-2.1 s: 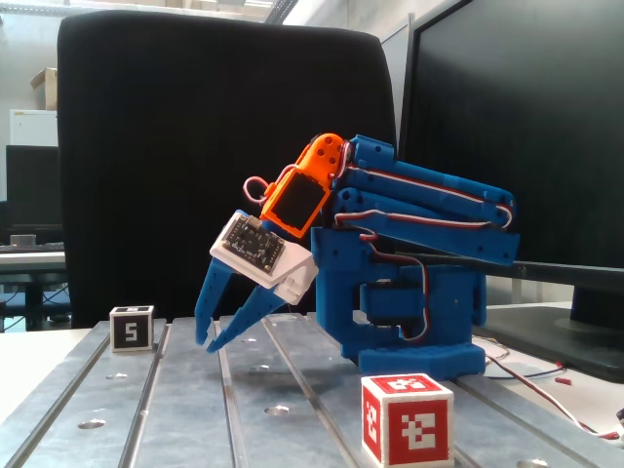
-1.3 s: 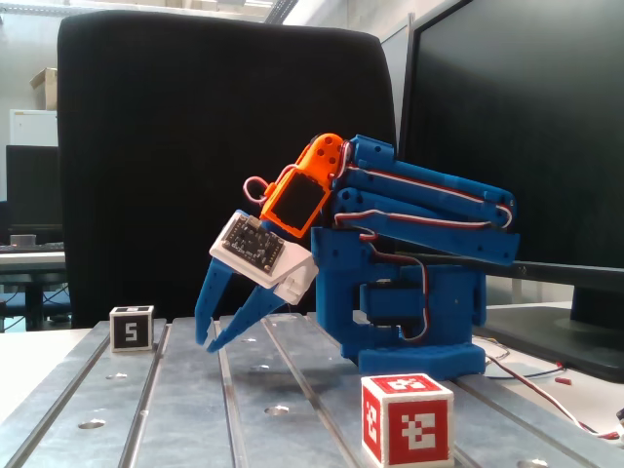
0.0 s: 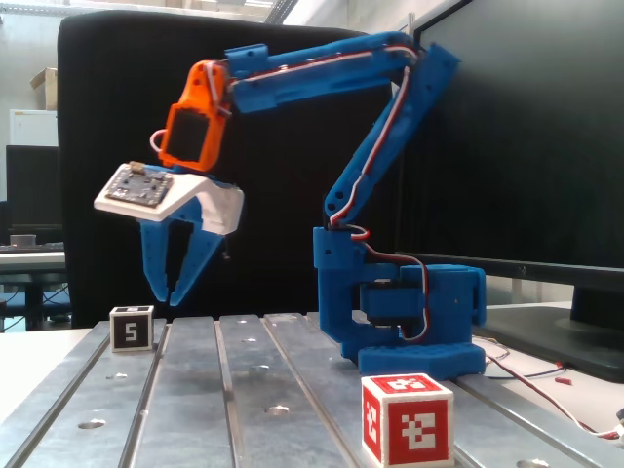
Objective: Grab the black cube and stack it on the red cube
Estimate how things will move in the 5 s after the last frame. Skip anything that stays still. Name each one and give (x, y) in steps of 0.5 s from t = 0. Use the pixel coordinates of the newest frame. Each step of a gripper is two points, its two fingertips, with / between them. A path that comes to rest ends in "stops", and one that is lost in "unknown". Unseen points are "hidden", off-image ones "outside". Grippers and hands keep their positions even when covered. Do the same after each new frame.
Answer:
gripper: (167, 306)/(165, 305) (159, 308)/(157, 308) (140, 299)/(138, 299) (149, 293)/(142, 294) (158, 295)/(96, 300) (166, 305)/(102, 313) (163, 317)/(98, 326) (158, 320)/(94, 329) (162, 331)/(98, 342) (164, 338)/(100, 351) (165, 338)/(102, 351)

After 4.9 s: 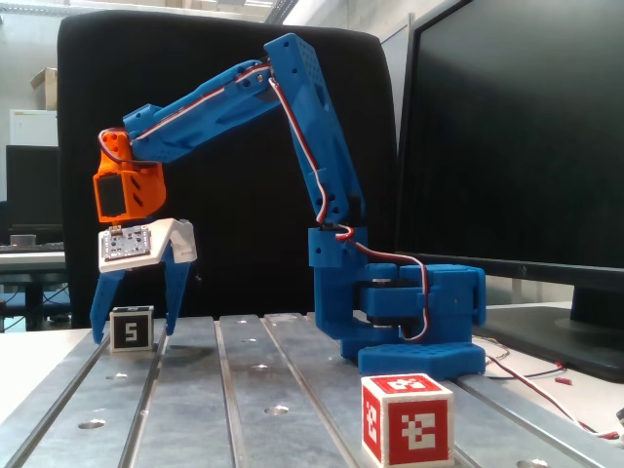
black cube: (132, 329) (137, 329) (137, 329) (131, 329) (126, 329) (129, 330) (132, 330) (134, 330) (132, 325) (125, 315) (93, 293)
gripper: (165, 338)/(102, 351) (165, 340)/(119, 349) (165, 340)/(119, 349) (156, 332)/(110, 340) (152, 330)/(106, 339) (156, 332)/(109, 340) (158, 342)/(112, 351) (158, 342)/(117, 350) (158, 342)/(119, 349) (145, 328)/(106, 335) (121, 307)/(78, 315)

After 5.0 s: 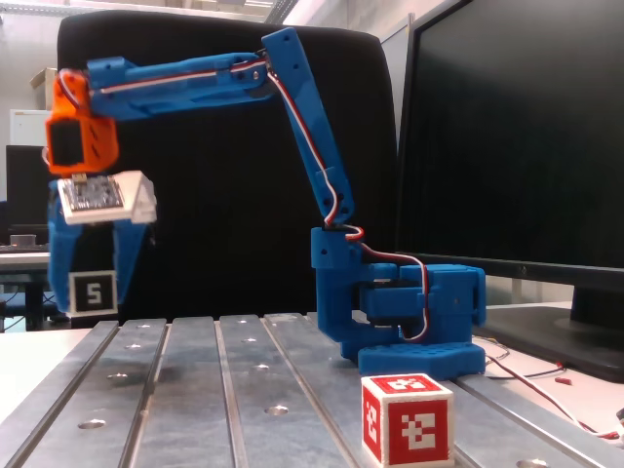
black cube: (93, 293) (38, 276) (52, 293) (129, 303) (222, 311) (297, 313) (345, 307) (366, 312) (379, 319) (393, 326) (398, 333)
gripper: (121, 307)/(78, 315) (73, 299)/(18, 307) (68, 320)/(7, 335) (120, 336)/(73, 360) (172, 337)/(135, 366) (224, 326)/(200, 354) (273, 330)/(258, 350) (293, 337)/(277, 359) (304, 345)/(290, 369) (306, 352)/(292, 377) (303, 355)/(289, 380)

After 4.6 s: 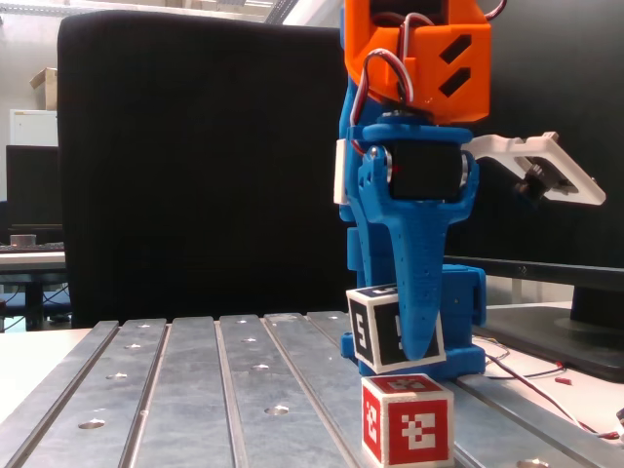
black cube: (396, 328) (399, 334) (401, 340) (404, 346) stops
gripper: (306, 352)/(292, 377) (304, 360)/(291, 386) (310, 366)/(298, 394) (307, 371)/(292, 400) (309, 376)/(295, 406) (309, 376)/(295, 406) (310, 376)/(293, 412) (314, 366)/(290, 421) (302, 301)/(279, 341) (237, 269)/(179, 290) (177, 261)/(92, 273)

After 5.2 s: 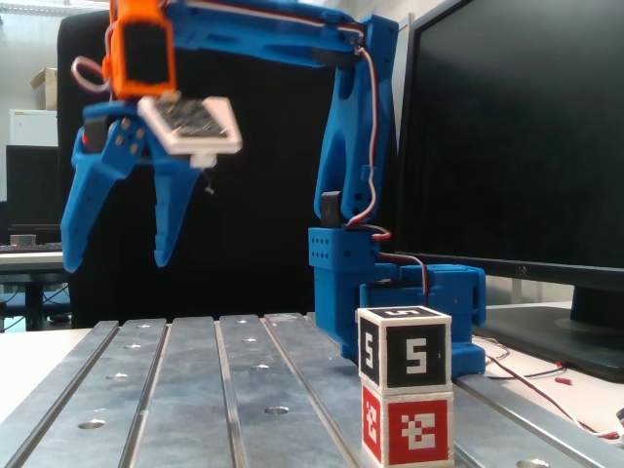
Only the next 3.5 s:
gripper: (171, 273)/(87, 284) (166, 278)/(87, 285) (152, 285)/(125, 285) (155, 309)/(155, 309) (164, 317)/(164, 317) (177, 326)/(177, 326) stops

